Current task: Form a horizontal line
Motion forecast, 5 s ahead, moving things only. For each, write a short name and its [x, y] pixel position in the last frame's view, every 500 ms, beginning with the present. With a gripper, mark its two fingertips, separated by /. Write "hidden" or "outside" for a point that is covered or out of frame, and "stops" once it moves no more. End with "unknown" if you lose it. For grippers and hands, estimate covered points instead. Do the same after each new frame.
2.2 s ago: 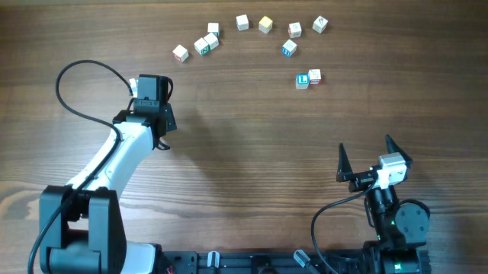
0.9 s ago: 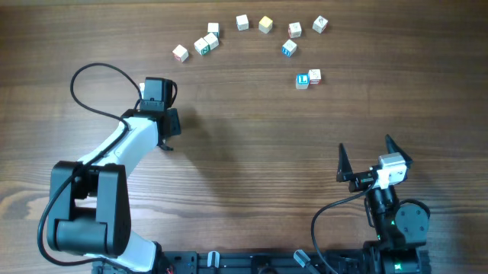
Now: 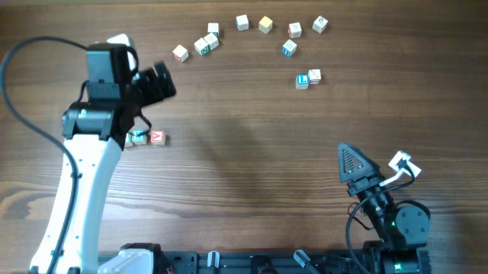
robot's left gripper: [134, 89]/[169, 78] [173, 129]/[173, 129] [171, 132]/[171, 132] [169, 138]/[169, 138] [167, 132]/[167, 132] [169, 138]/[169, 138] [168, 135]/[169, 135] [168, 140]/[169, 140] [164, 139]/[164, 139] [152, 140]/[172, 137] [150, 140]/[175, 135]
robot's right gripper: [341, 144]/[348, 145] [337, 148]/[338, 148] [331, 110]/[331, 110] [316, 58]/[316, 58] [310, 61]/[311, 61] [313, 44]/[314, 44] [298, 51]/[315, 51] [286, 48]/[317, 51] [277, 44]/[309, 45] [275, 39]/[306, 39] [272, 43]/[296, 46]

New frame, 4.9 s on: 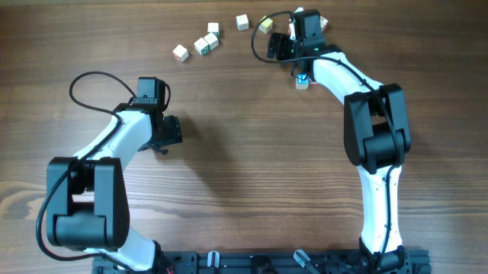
white block with blue side: hidden hidden hidden hidden [252, 81] hidden hidden hidden [157, 145] stops
robot's left gripper: [150, 141]/[174, 136] [148, 139]/[177, 134] [146, 137]/[180, 130] [147, 133]/[181, 126] [135, 92]/[171, 80] [49, 125]/[63, 87] [42, 135]/[52, 95] [43, 135]/[52, 96] [45, 137]/[54, 98] [47, 140]/[57, 101] [49, 142]/[59, 103]
robot's right gripper: [270, 42]/[298, 45] [278, 42]/[289, 43] [268, 42]/[278, 43] [270, 40]/[281, 41] [259, 66]/[271, 66] [182, 128]/[193, 124] [168, 133]/[179, 128] [162, 132]/[172, 126] [154, 146]/[165, 138] [148, 152]/[174, 134] [160, 129]/[191, 115]

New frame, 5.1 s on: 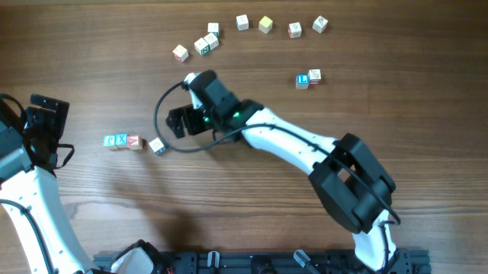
blue letter L block: [303, 81] [303, 81] hidden hidden [303, 81] hidden hidden [252, 99] [216, 129] hidden hidden
robot's right gripper: [169, 122]/[199, 110] [192, 92]/[220, 88] [204, 89]/[233, 87] [252, 74]/[282, 76] [277, 60]/[311, 62] [277, 73]/[309, 74] [286, 80]/[299, 81] [268, 88]/[276, 88] [210, 126]/[218, 125] [189, 124]/[197, 122] [190, 122]/[199, 120]

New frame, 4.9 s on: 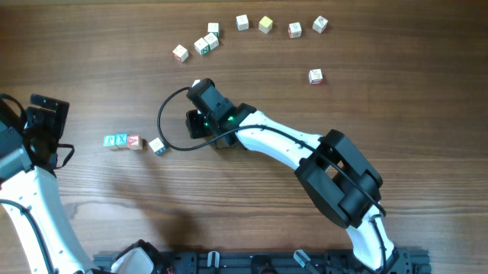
robot's right gripper: [189, 122]/[198, 120] [190, 120]/[199, 118] [188, 119]/[198, 117] [188, 119]/[198, 117] [182, 105]/[187, 104] [184, 104]/[184, 103] [184, 107]/[184, 107] [181, 109]/[181, 108] [177, 118]/[177, 118] [192, 95]/[192, 95] [185, 114]/[185, 114]

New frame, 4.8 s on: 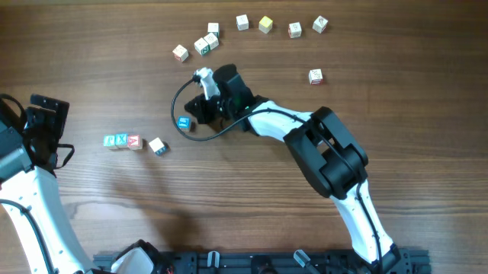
blue letter L block: [185, 123] [178, 135] [176, 140] [176, 140] [176, 140] hidden hidden hidden hidden hidden hidden
robot's right gripper: [186, 108]/[186, 108] [177, 124]/[177, 124] [178, 130]/[178, 130] [189, 122]/[189, 122] [176, 145]/[177, 145] [164, 160]/[164, 159] [160, 152]/[161, 152] [159, 156]/[159, 155] [157, 155]/[157, 155] [150, 149]/[150, 149] [163, 160]/[163, 159]

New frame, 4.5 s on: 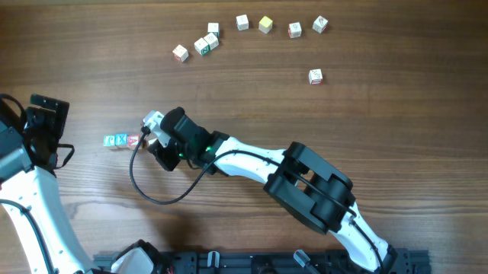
robot's right gripper: [150, 149]/[150, 149] [163, 160]/[163, 159] [153, 153]/[154, 153] [150, 150]/[150, 150] [152, 152]/[152, 152] [153, 155]/[153, 154] [150, 151]/[150, 151] [155, 156]/[155, 156] [150, 150]/[150, 149] [155, 149]/[155, 149] [160, 147]/[161, 147]

